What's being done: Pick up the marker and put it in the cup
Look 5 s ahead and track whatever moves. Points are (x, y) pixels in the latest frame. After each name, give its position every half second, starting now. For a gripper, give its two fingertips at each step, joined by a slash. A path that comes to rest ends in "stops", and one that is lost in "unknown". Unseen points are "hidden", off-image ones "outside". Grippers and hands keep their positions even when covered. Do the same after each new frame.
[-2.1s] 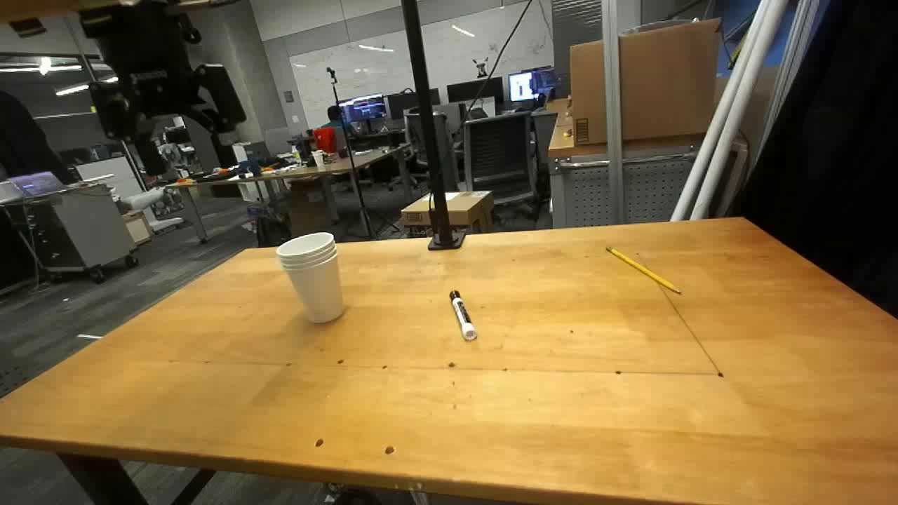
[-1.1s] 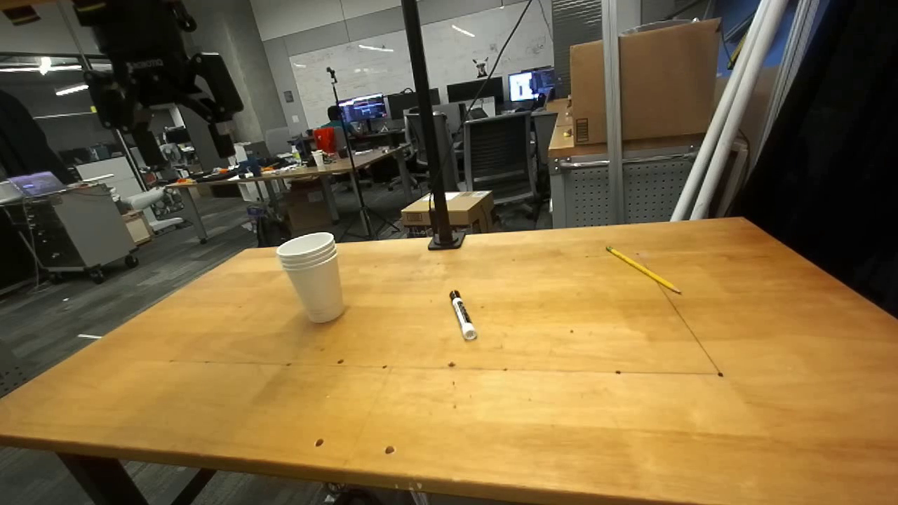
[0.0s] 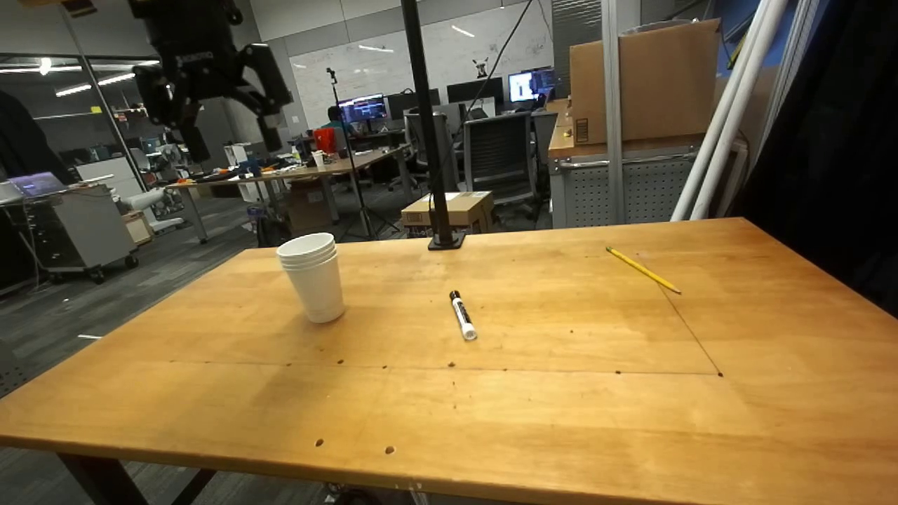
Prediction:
gripper: (274, 149)/(206, 160) (349, 137)/(273, 149) (358, 142)/(279, 156) (362, 150)/(284, 163) (357, 150)/(282, 162) (354, 149)/(280, 161) (360, 159)/(286, 169) (411, 185)/(342, 194) (438, 218)/(376, 225) (467, 242)/(406, 248) (472, 264)/(414, 270)

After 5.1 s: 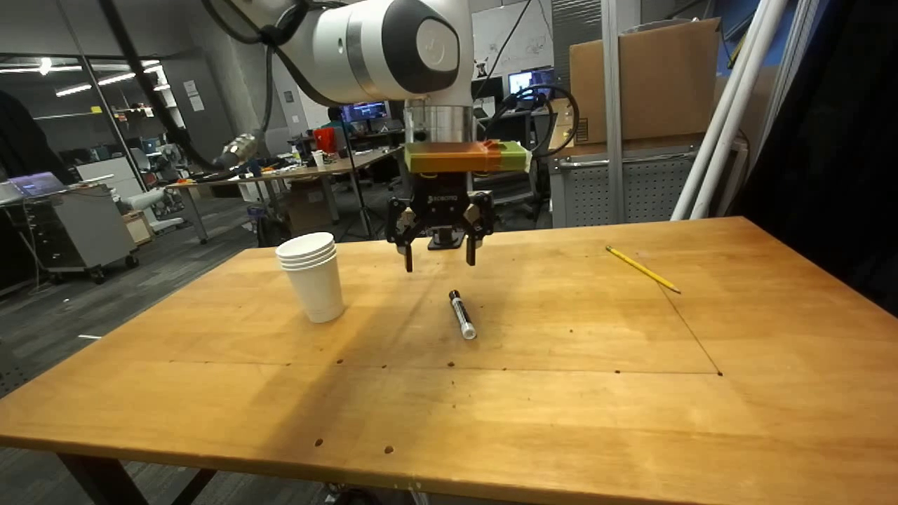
black and white marker: (463, 316) (463, 316) (463, 316) (463, 316) (463, 316) (466, 313) (470, 310) (472, 303) (441, 240) (403, 179) (351, 147)
gripper: (470, 266)/(413, 273) (470, 282)/(415, 290) (483, 287)/(433, 300) (484, 291)/(437, 308) (489, 305)/(442, 321) (481, 307)/(458, 315) (473, 308)/(467, 310) (468, 300)/(462, 302) (440, 240)/(434, 243) (407, 180)/(400, 183) (359, 149)/(353, 152)

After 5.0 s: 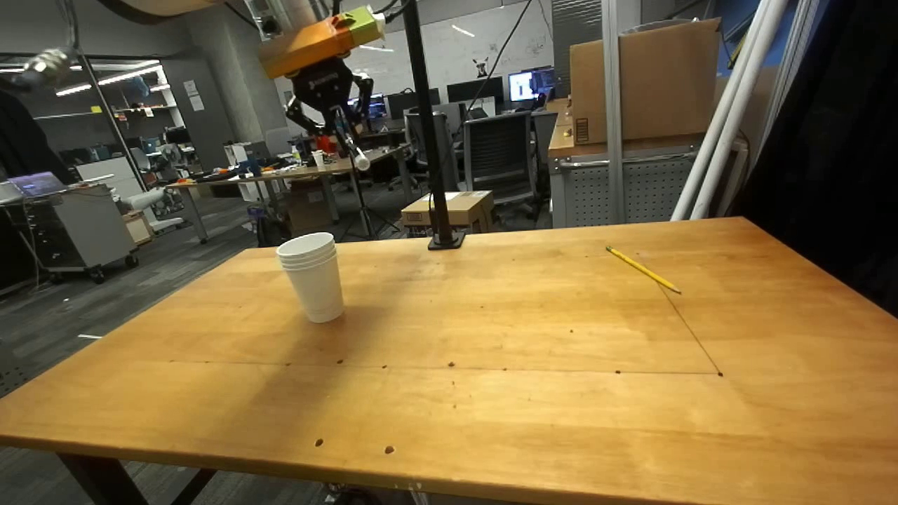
black and white marker: (351, 147) (325, 147) (299, 147) (267, 154) (253, 171) (258, 175) (264, 180) (268, 186) (303, 213) (306, 234) (308, 255)
gripper: (359, 149)/(353, 152) (313, 134)/(306, 136) (307, 134)/(300, 135) (275, 137)/(267, 137) (264, 136)/(255, 136) (291, 138)/(283, 137) (273, 134)/(265, 134) (269, 138)/(261, 139) (296, 155)/(277, 157) (319, 172)/(268, 178) (328, 184)/(275, 189)

